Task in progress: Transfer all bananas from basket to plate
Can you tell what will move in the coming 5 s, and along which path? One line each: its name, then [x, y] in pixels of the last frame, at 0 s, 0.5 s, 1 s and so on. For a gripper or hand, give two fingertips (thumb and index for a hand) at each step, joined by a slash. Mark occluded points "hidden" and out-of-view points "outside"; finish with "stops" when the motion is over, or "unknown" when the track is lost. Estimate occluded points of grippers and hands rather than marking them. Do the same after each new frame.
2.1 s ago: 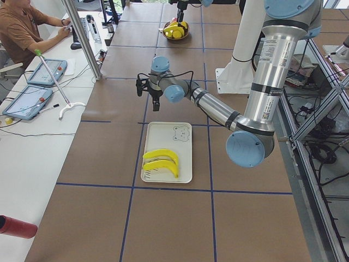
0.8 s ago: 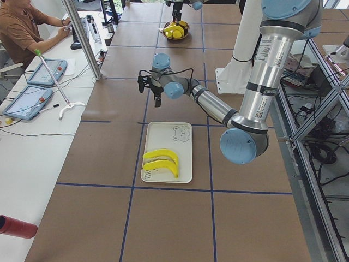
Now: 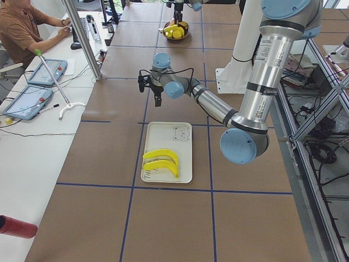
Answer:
yellow banana: [173, 28] [173, 28] [173, 28] [173, 28] [173, 28] [173, 28] [171, 26] [167, 25] [165, 33] [163, 45] [162, 56]
robot's left gripper: [157, 106]/[155, 93] [157, 107]/[155, 94] [157, 107]/[155, 94] [157, 107]/[155, 95] [157, 108]/[155, 95] [157, 107]/[155, 95] [157, 107]/[155, 94] [156, 104]/[155, 91] [156, 91]/[154, 78] [159, 79]/[156, 66] [162, 71]/[160, 57]
robot's right gripper: [179, 27]/[176, 25] [179, 28]/[176, 25] [179, 28]/[177, 26] [180, 29]/[177, 27] [180, 30]/[178, 28] [180, 29]/[179, 29] [180, 24]/[179, 24] [175, 23]/[174, 23] [167, 34]/[166, 34] [168, 50]/[167, 50] [173, 61]/[172, 61]

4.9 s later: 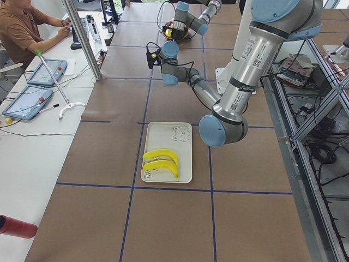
yellow banana: [162, 56] [163, 58] [165, 60] [166, 62] [168, 62] [168, 63] [168, 64] [163, 69] [163, 87] [164, 112] [165, 134]
robot's left gripper: [162, 72]/[160, 58] [162, 70]/[160, 56] [164, 70]/[162, 57] [168, 70]/[166, 57] [170, 69]/[168, 58] [170, 66]/[169, 61] [169, 66]/[168, 62] [164, 70]/[163, 66] [155, 84]/[155, 80] [155, 112]/[154, 108] [162, 139]/[160, 135]
robot's right gripper: [172, 60]/[171, 60] [175, 64]/[175, 64] [177, 66]/[176, 65] [177, 66]/[176, 65] [178, 66]/[177, 65] [178, 66]/[177, 65] [179, 63]/[177, 62] [182, 55]/[180, 54] [185, 45]/[183, 43] [182, 42]/[181, 40] [181, 44]/[180, 40]

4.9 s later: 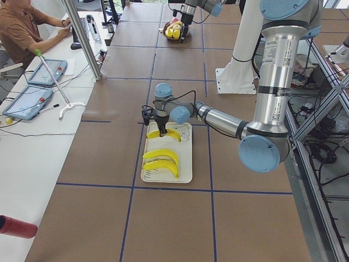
yellow banana: [165, 134] [165, 138] [165, 143] stops
robot's left gripper: [161, 136]/[160, 132] [162, 145]/[161, 141] [162, 144]/[159, 134] [163, 126]/[161, 115] [162, 113]/[162, 101] [161, 109]/[161, 98] stops
robot's right gripper: [181, 43]/[180, 40] [181, 43]/[180, 40] [180, 41]/[179, 39] [178, 36]/[177, 32] [178, 21]/[178, 18] [178, 14]/[181, 11] [181, 16]/[184, 12] [181, 18]/[184, 14] [182, 22]/[185, 18] [180, 25]/[183, 20] [180, 25]/[183, 21]

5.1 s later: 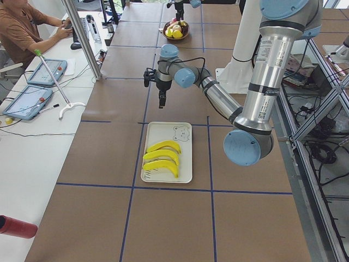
yellow banana: [178, 24] [176, 21] [175, 19] [172, 18] [167, 27] [161, 35] [161, 42] [164, 48] [165, 52] stops
black smartphone: [68, 26] [66, 27] [64, 28] [62, 29] stops
hand on the left: [64, 26]/[71, 29] [63, 27]/[69, 30] [62, 28]/[67, 30] [61, 29]/[66, 30] [61, 27]/[65, 29] [60, 26]/[65, 28] [52, 20]/[57, 20] [41, 11]/[44, 9] [32, 6]/[34, 2] [28, 7]/[29, 2] [25, 7]/[26, 3]
hand on the right: [67, 22]/[70, 21] [62, 26]/[65, 26] [57, 30]/[59, 31] [53, 33]/[55, 35] [53, 32]/[55, 35] [53, 32]/[55, 34] [52, 32]/[53, 34] [51, 32]/[49, 34] [50, 32]/[47, 34] stops
robot's left gripper: [161, 108]/[160, 97] [161, 108]/[160, 97] [161, 108]/[160, 96] [161, 106]/[160, 95] [161, 99]/[161, 88] [162, 87]/[159, 74] [165, 75]/[160, 63] [168, 66]/[162, 53] [168, 62]/[162, 49] stops
robot's right gripper: [180, 25]/[183, 21] [181, 26]/[183, 22] [182, 24]/[183, 22] [177, 16]/[178, 14] [167, 19]/[167, 17] [165, 36]/[164, 33] [168, 45]/[168, 43] [173, 51]/[173, 48] [176, 54]/[176, 51] stops

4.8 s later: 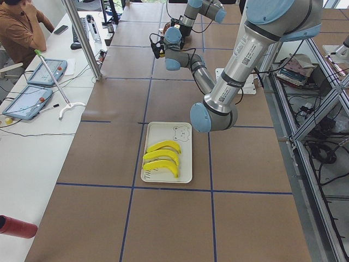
yellow banana: [165, 53] [165, 54] [166, 55] [165, 58] [161, 68] [157, 79] [154, 91] [152, 103] [149, 109] [146, 114] [154, 119]
hand on the left: [25, 7]/[26, 3] [25, 7]/[26, 3] [25, 7]/[25, 3] [25, 7]/[25, 3] [25, 7]/[25, 3] [25, 8]/[26, 3] [31, 18]/[33, 14] [40, 33]/[44, 31] [42, 33]/[46, 31] [44, 32]/[48, 30] [45, 32]/[49, 30]
robot's left gripper: [168, 60]/[163, 47] [167, 59]/[164, 49] [166, 58]/[164, 52] [164, 57]/[163, 53] [158, 59]/[156, 54] [153, 72]/[150, 67] [155, 92]/[153, 87] [151, 97]/[149, 92] [138, 99]/[138, 93] [143, 108]/[143, 104] [156, 112]/[157, 107]
robot's right gripper: [177, 54]/[177, 52] [177, 54]/[177, 52] [178, 54]/[177, 51] [180, 51]/[179, 46] [180, 38]/[180, 34] [177, 33]/[177, 29] [175, 32]/[174, 27] stops

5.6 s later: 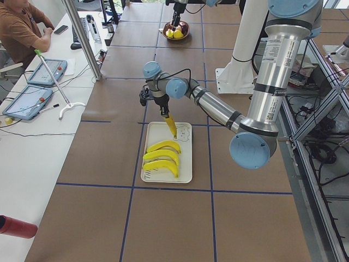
yellow banana: [170, 124] [173, 126] [177, 128] [177, 128] [174, 127] [171, 125] stops
robot's left gripper: [168, 118]/[168, 113] [171, 120]/[171, 115] [173, 122]/[172, 117] [174, 125]/[174, 120] [175, 126]/[174, 121] [173, 128]/[172, 117] [160, 127]/[159, 114] [146, 132]/[146, 118] [134, 152]/[137, 135] [143, 176]/[147, 157] [151, 186]/[154, 166]
robot's right gripper: [174, 32]/[173, 26] [174, 32]/[173, 26] [174, 32]/[173, 26] [174, 32]/[173, 26] [174, 32]/[173, 26] [174, 32]/[173, 26] [173, 30]/[172, 25] [169, 23]/[168, 16] [165, 11]/[162, 5] outside outside

